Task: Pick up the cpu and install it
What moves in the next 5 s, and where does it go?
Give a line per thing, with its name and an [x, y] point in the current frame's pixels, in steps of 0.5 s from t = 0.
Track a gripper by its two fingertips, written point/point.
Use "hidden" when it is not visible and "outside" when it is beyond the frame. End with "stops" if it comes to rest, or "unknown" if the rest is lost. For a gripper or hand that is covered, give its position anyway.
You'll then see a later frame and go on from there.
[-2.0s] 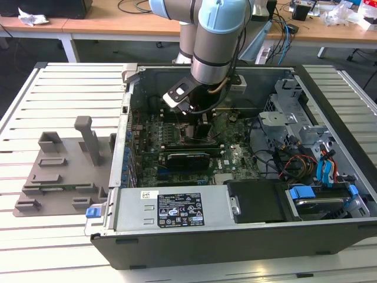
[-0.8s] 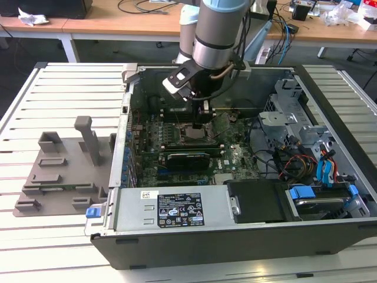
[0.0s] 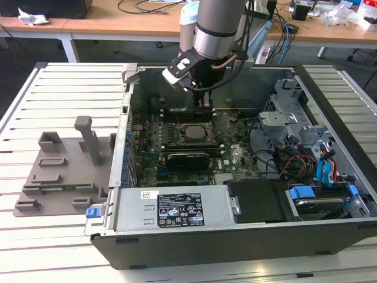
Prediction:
gripper: [196, 118]/[196, 117] [196, 115]/[196, 114] [196, 113]/[196, 113] [197, 110]/[197, 110] [197, 107]/[197, 106] [198, 101]/[198, 101] [198, 101]/[198, 101] [200, 101]/[200, 101] stops

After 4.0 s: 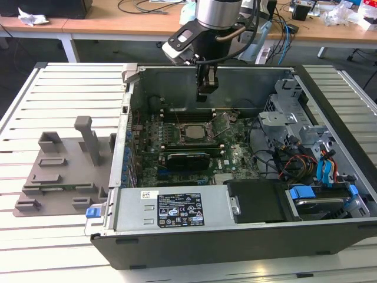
gripper: [200, 101]/[200, 101] [200, 101]/[200, 101] [202, 101]/[202, 101] [206, 101]/[206, 101] [215, 101]/[215, 101] [225, 102]/[225, 102] [230, 105]/[230, 104] [235, 110]/[235, 110] [236, 116]/[236, 116] [234, 121]/[234, 121] [233, 122]/[233, 121]

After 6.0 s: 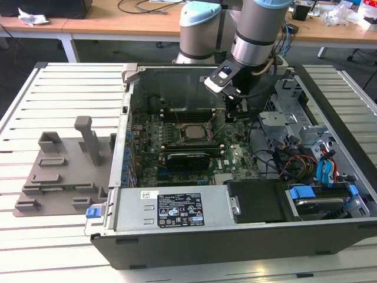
metal CPU socket retention bracket: [217, 124] [215, 123] [214, 123] [212, 123] [210, 123] [203, 126] [196, 131] stops
gripper: [228, 122]/[228, 121] [226, 122]/[225, 122] [223, 122]/[223, 122] [220, 122]/[220, 122] [217, 122]/[217, 122] [214, 122]/[214, 122] [207, 122]/[207, 122] [202, 124]/[202, 124] [199, 126]/[199, 126] [198, 128]/[198, 128] [195, 130]/[195, 130]

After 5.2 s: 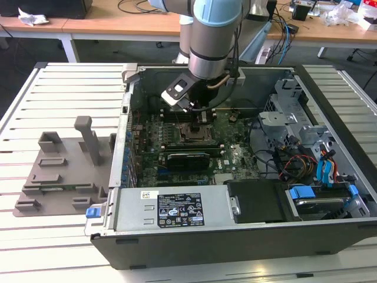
gripper: [194, 131]/[194, 131] [189, 131]/[189, 131] [187, 132]/[187, 132] [191, 132]/[191, 132] [195, 132]/[195, 132] [196, 130]/[196, 130] [196, 128]/[196, 128] [196, 126]/[196, 126] [196, 125]/[196, 124] [197, 122]/[197, 122] [197, 117]/[197, 117]

